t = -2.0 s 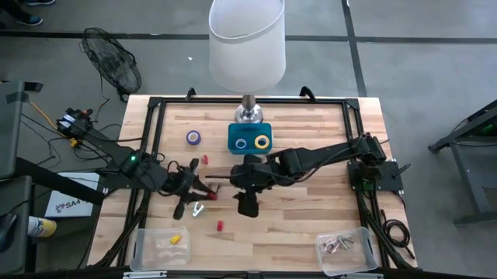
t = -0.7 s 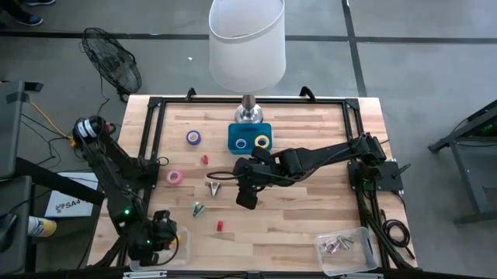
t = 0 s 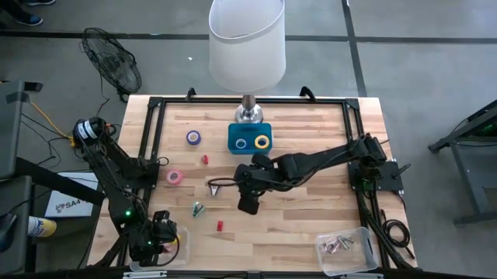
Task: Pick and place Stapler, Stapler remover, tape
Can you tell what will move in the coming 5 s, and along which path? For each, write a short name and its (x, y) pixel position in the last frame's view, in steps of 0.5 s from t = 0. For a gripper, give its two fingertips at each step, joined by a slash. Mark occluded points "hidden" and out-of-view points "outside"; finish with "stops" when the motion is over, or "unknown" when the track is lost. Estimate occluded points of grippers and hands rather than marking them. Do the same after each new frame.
green mini stapler: hidden hidden hidden hidden (254, 167) (254, 167) (254, 167) (254, 167) (254, 167) (248, 177) (220, 193)
robot's left gripper: (169, 243)/(167, 252) (173, 232)/(171, 243) (175, 220)/(173, 231) (176, 220)/(174, 231) (177, 216)/(176, 227) (177, 214)/(176, 225) (177, 213)/(176, 224) (177, 213)/(176, 224) (177, 213)/(176, 224) (180, 211)/(179, 222) (198, 205)/(197, 216)
robot's right gripper: (240, 191)/(244, 180) (247, 188)/(253, 179) (253, 174)/(260, 169) (257, 180)/(263, 173) (258, 182)/(264, 176) (257, 178)/(263, 171) (255, 170)/(262, 164) (252, 169)/(258, 162) (253, 169)/(256, 166) (248, 181)/(249, 179) (220, 197)/(220, 194)

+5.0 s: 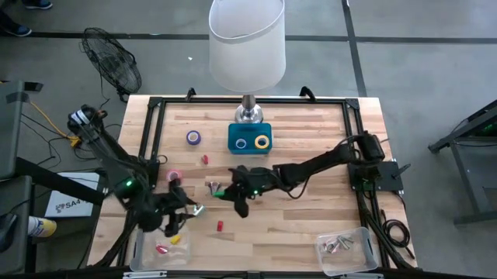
green mini stapler: (220, 193) (216, 190) (215, 191) (215, 192) (215, 193) (215, 193) (206, 205) (184, 226) (166, 241) (167, 249) (175, 253)
robot's left gripper: (198, 205)/(197, 216) (208, 200)/(207, 211) (210, 192)/(211, 203) (215, 187)/(215, 199) (216, 191)/(215, 198) (216, 193)/(215, 198) (209, 200)/(209, 204) (180, 228)/(178, 232) (163, 243)/(162, 247) (161, 249)/(160, 253) (163, 245)/(161, 256)
robot's right gripper: (220, 197)/(220, 194) (218, 194)/(218, 190) (217, 196)/(217, 192) (217, 196)/(217, 192) (217, 196)/(217, 192) (217, 197)/(217, 192) (225, 197)/(225, 188) (235, 194)/(236, 185) stops

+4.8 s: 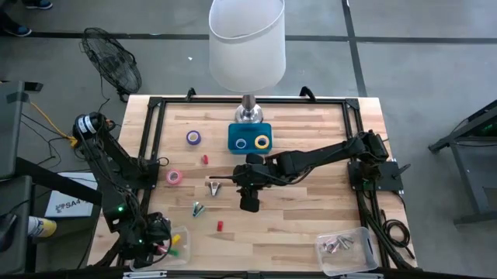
robot's left gripper: (163, 247)/(161, 256) (172, 231)/(170, 240) (166, 185)/(169, 193) (170, 176)/(172, 184) (172, 175)/(174, 183) (176, 178)/(179, 186) (199, 180)/(202, 188) (203, 184)/(211, 193) (207, 187)/(217, 194) (211, 188)/(222, 195) (214, 188)/(223, 196)
robot's right gripper: (238, 192)/(239, 183) (238, 192)/(239, 183) (238, 192)/(239, 183) (243, 186)/(245, 177) (251, 193)/(253, 185) (269, 182)/(272, 174) (275, 180)/(278, 173) (277, 180)/(281, 173) (280, 184)/(282, 177) stops

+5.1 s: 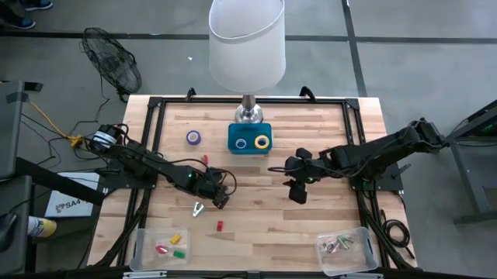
black staple remover: hidden hidden hidden hidden (257, 177) (260, 173) (262, 170) (262, 170) (262, 171) (267, 172) (290, 186)
robot's left gripper: (214, 188)/(223, 195) (216, 188)/(224, 194) (219, 191)/(222, 194) (241, 187)/(242, 191) (257, 171)/(257, 176) (257, 168)/(257, 172) (260, 167)/(260, 172) (260, 167)/(260, 172) (260, 169)/(260, 174) (258, 168)/(258, 176) (251, 168)/(250, 180)
robot's right gripper: (283, 184)/(285, 176) (283, 181)/(284, 173) (283, 181)/(284, 173) (277, 182)/(277, 174) (268, 177)/(267, 168) (266, 179)/(264, 166) (264, 180)/(262, 167) (262, 179)/(261, 168) (262, 176)/(261, 170) (266, 176)/(266, 171) (291, 188)/(292, 184)

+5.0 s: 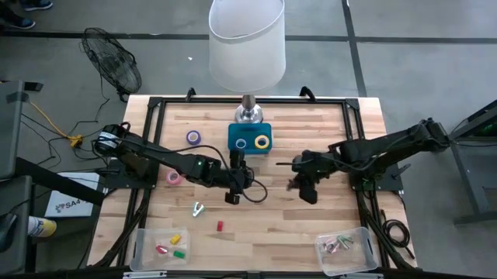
black staple remover: (290, 186) (314, 222) hidden hidden hidden hidden (330, 244) stops
robot's left gripper: (251, 168)/(250, 180) (239, 167)/(236, 179) (230, 168)/(227, 179) (224, 172)/(220, 183) (212, 172)/(208, 183) (199, 157)/(197, 169) (190, 154)/(189, 166) (184, 158)/(187, 170) (188, 182)/(194, 191) (192, 197)/(199, 203) (198, 208)/(205, 214)
robot's right gripper: (291, 188)/(292, 184) (315, 221)/(316, 218) (335, 241)/(339, 239) (342, 250)/(347, 247) (342, 250)/(351, 247) (340, 250)/(353, 245) (328, 238)/(343, 234) (306, 201)/(317, 193) (296, 170)/(303, 158) (289, 159)/(294, 146) (289, 158)/(292, 145)

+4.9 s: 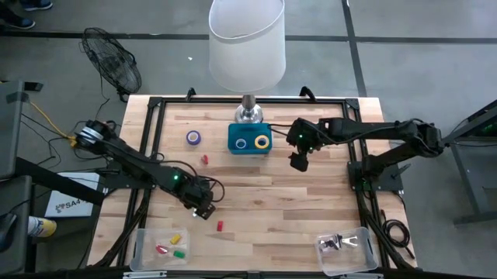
teal staple remover: (198, 208) hidden hidden hidden hidden hidden hidden (253, 167) stops
robot's left gripper: (197, 206)/(205, 212) (195, 210)/(202, 216) (190, 209)/(198, 215) (194, 211)/(201, 218) (195, 210)/(199, 214) (203, 201)/(205, 204) (228, 182)/(230, 186) (250, 165)/(250, 169) (254, 164)/(255, 169) stops
robot's right gripper: (289, 158)/(292, 145) (288, 157)/(292, 145) (288, 157)/(292, 145) (287, 157)/(291, 144) (287, 157)/(291, 144) (281, 161)/(282, 148) (265, 170)/(260, 154) (262, 176)/(257, 159) (262, 174)/(257, 157) (260, 175)/(255, 161) (259, 172)/(256, 161)

